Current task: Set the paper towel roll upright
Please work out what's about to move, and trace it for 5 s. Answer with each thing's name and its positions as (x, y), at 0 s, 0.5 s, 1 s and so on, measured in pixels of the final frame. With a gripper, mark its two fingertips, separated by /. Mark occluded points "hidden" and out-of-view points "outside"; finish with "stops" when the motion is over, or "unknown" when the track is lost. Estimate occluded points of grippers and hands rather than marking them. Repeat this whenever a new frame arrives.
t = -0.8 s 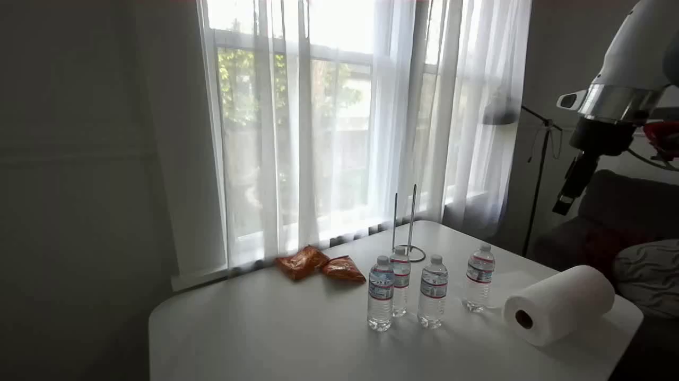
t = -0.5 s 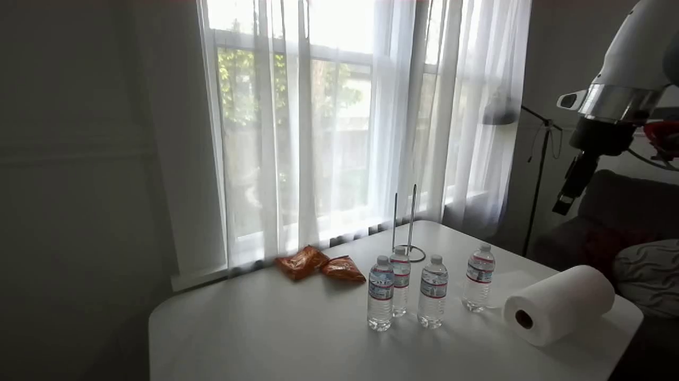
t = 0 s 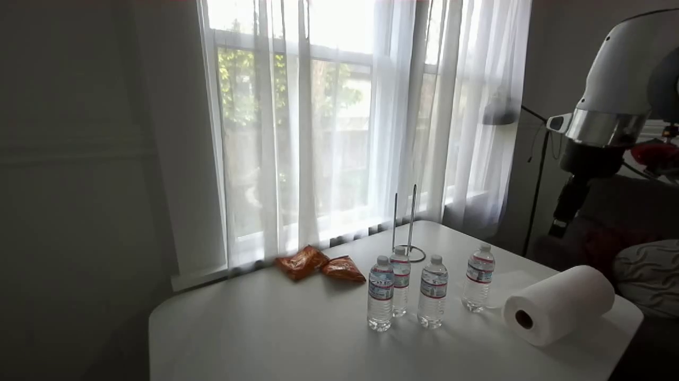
white paper towel roll: (559, 304) (559, 304) (559, 304) (559, 304) (559, 304) (559, 304) (559, 304) (559, 304) (560, 304) (564, 300) (573, 286)
gripper: (563, 217)/(555, 233) (557, 244)/(546, 269) (540, 263)/(531, 290) (545, 264)/(533, 291) (551, 278)/(538, 309) (547, 285)/(534, 317) (536, 288)/(522, 320) (535, 287)/(523, 319) (539, 289)/(529, 317) (543, 289)/(538, 304) (555, 265)/(551, 273)

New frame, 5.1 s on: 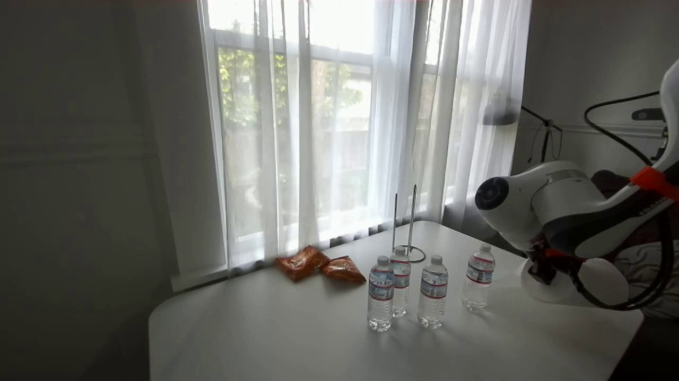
white paper towel roll: (575, 282) (572, 279) (562, 284) (550, 282) (553, 283) (556, 284) (559, 284) stops
gripper: (560, 259)/(556, 267) (568, 250)/(562, 256) (567, 250)/(560, 255) (561, 248)/(553, 249) (571, 249)/(557, 250) (583, 245)/(553, 246) (592, 243)/(559, 243) (599, 237)/(565, 234) (603, 220)/(567, 217) (606, 203)/(569, 199) (625, 184)/(582, 182)

